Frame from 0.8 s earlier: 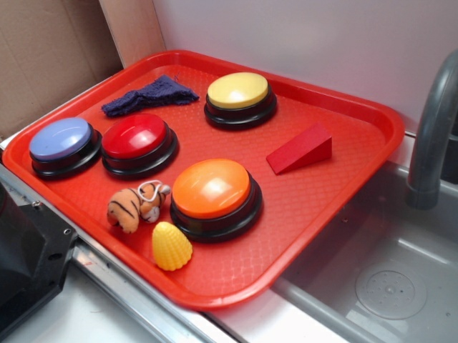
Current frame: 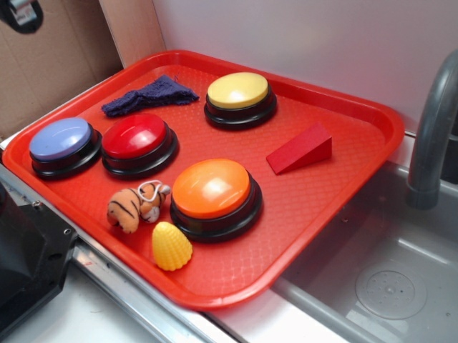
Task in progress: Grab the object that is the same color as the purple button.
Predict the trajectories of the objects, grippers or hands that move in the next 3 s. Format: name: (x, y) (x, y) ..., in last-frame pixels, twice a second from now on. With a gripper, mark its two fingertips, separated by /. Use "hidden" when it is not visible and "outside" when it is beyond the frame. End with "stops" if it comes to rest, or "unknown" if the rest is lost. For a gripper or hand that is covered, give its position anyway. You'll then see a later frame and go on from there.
dark purple cloth: (150, 96) (150, 96) (150, 96) (150, 96) (142, 85) (122, 55) (102, 26)
robot's right gripper: (3, 4)/(32, 24) (49, 50)/(69, 71) (100, 69)/(119, 91) (124, 68)/(145, 87) (139, 104)/(156, 120) (125, 108)/(137, 119) (85, 37)/(101, 46)

